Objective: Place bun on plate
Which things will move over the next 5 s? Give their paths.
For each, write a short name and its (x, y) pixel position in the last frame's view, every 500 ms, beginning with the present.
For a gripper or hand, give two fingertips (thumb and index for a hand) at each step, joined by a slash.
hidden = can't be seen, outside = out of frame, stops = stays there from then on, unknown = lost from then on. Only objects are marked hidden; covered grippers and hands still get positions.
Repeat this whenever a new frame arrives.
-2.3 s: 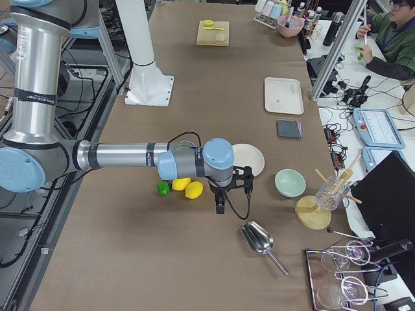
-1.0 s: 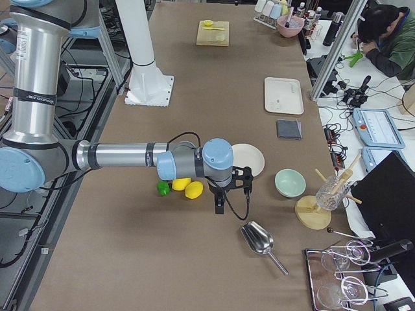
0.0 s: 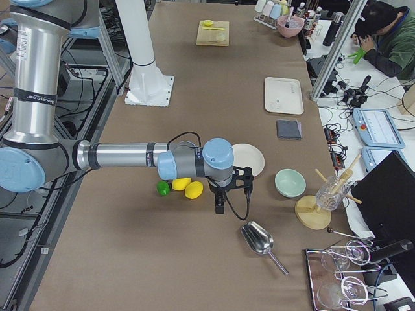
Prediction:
stick with green claw: (359, 50) (359, 51) (359, 53) (359, 52) (360, 51) (361, 49) (362, 48) (364, 48) (367, 48) stops
human hand on the right: (367, 36)/(361, 38) (363, 38)/(357, 39) (360, 39)/(354, 40) stops
robot's right gripper: (222, 186)/(221, 209) (222, 186)/(221, 208) (222, 186)/(221, 208) (224, 185)/(223, 207) (229, 177)/(229, 198) (236, 162)/(238, 181) (241, 166)/(242, 184) (240, 168)/(241, 185) (239, 170)/(239, 185) (238, 174)/(238, 181) (239, 173)/(239, 175)

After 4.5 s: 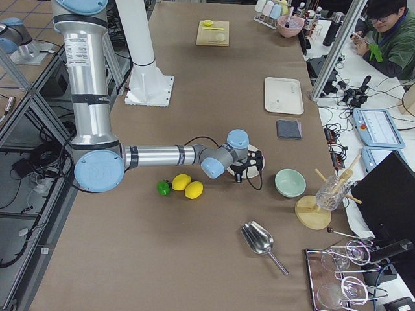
round cream plate: (245, 161) (240, 156) (238, 133) (235, 107) (229, 94) (226, 89) (225, 89) stops
robot's left gripper: outside/(239, 1) outside/(239, 1) outside/(239, 1) outside/(240, 1) outside/(241, 1) (244, 5)/(243, 9) (237, 18)/(237, 20) (231, 25)/(230, 28) (227, 32)/(225, 37) (224, 33)/(222, 39) (222, 33)/(220, 38)
robot's right gripper: (238, 175)/(238, 181) (239, 173)/(239, 174) (242, 149)/(242, 150) (232, 115)/(232, 116) (225, 101)/(225, 101) (224, 100)/(224, 101) (221, 98)/(221, 99) (221, 94)/(221, 101) (226, 89)/(224, 102) stops

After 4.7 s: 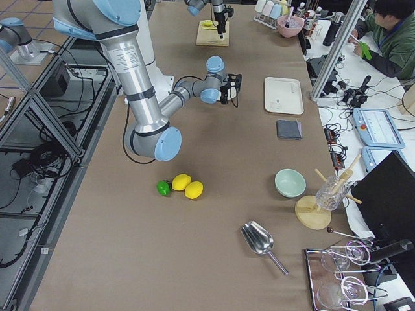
small pale bun: (220, 37) (220, 37) (220, 37) (222, 37) (226, 37) (230, 37) (231, 41) (226, 56) (221, 70) (218, 81) (217, 87)
robot's left gripper: (224, 33)/(221, 38) (222, 33)/(219, 38) (220, 34)/(218, 38) (220, 35)/(218, 38) (220, 35)/(220, 36) (224, 33)/(224, 34) (232, 38)/(232, 38) (227, 57)/(227, 58) (217, 76)/(217, 77) (216, 84)/(216, 87) (215, 85)/(215, 89)
robot's right gripper: (229, 89)/(227, 102) (229, 89)/(227, 103) (229, 90)/(227, 104) (229, 90)/(227, 104) (231, 86)/(229, 101) (240, 87)/(236, 103) (242, 91)/(238, 107) (243, 113)/(240, 130) (236, 137)/(235, 155) stops

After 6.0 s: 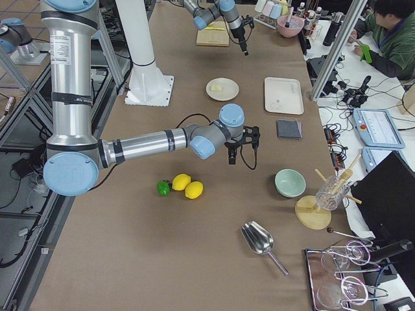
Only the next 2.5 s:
robot's left gripper: (244, 49)/(245, 56) (252, 38)/(254, 45) (252, 20)/(253, 28) outside/(244, 1) outside outside
robot's right gripper: (234, 142)/(233, 160) (234, 170)/(237, 191) (222, 188)/(224, 211) stops

